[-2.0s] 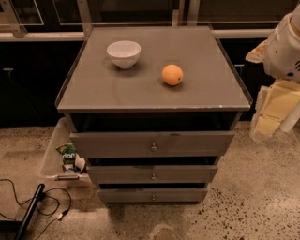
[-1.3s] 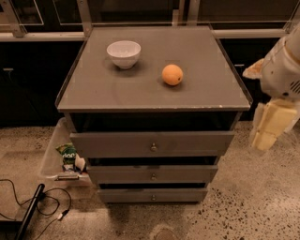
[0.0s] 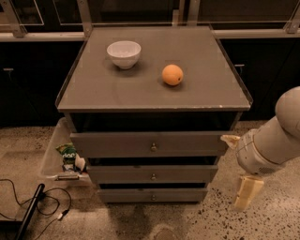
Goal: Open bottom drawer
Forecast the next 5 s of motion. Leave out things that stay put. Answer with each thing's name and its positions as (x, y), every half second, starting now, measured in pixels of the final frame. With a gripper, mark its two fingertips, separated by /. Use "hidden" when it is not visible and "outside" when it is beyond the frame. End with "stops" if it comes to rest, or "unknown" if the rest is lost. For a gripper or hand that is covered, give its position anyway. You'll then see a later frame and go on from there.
robot gripper with yellow fingers: (221, 137)/(238, 209) (215, 156)/(228, 220) (208, 168)/(219, 224) (204, 173)/(213, 225) (202, 175)/(210, 226) (198, 179)/(206, 228) (194, 183)/(201, 231) (191, 185)/(197, 231) (189, 187)/(194, 231) (186, 188)/(191, 231) (184, 188)/(188, 231)

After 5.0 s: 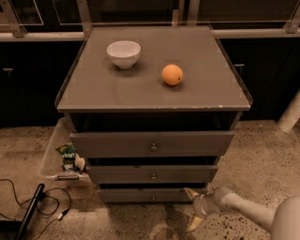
gray drawer with brass knob: (153, 180) (153, 180) (153, 180) (153, 180) (153, 181) (152, 184) (153, 186) (153, 186) (153, 188) (153, 191) (153, 193)
robot gripper with yellow fingers: (184, 188)/(188, 231) (182, 186)/(185, 226) (180, 183)/(182, 218) (180, 184)/(181, 216) (179, 185)/(178, 207) (177, 188)/(176, 201) (176, 191)/(176, 203) (176, 191)/(176, 203) (177, 193)/(177, 206) (178, 195)/(178, 209) (179, 198)/(179, 211)

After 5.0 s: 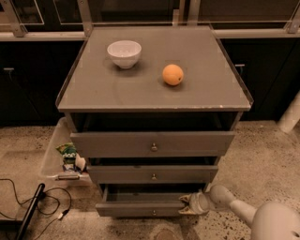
gray drawer with brass knob: (153, 193) (153, 193) (153, 193) (153, 194) (153, 198) (153, 201) (153, 202) (153, 202) (153, 203) (153, 208) (153, 213)
robot gripper with yellow fingers: (179, 198)/(179, 211) (179, 198)/(178, 211) (180, 197)/(179, 214) (181, 197)/(181, 218) (182, 201)/(181, 218) (183, 206)/(182, 220) (183, 203)/(184, 228) (183, 203)/(185, 233) (184, 204)/(187, 238) (184, 211)/(186, 236) (185, 218)/(185, 233)

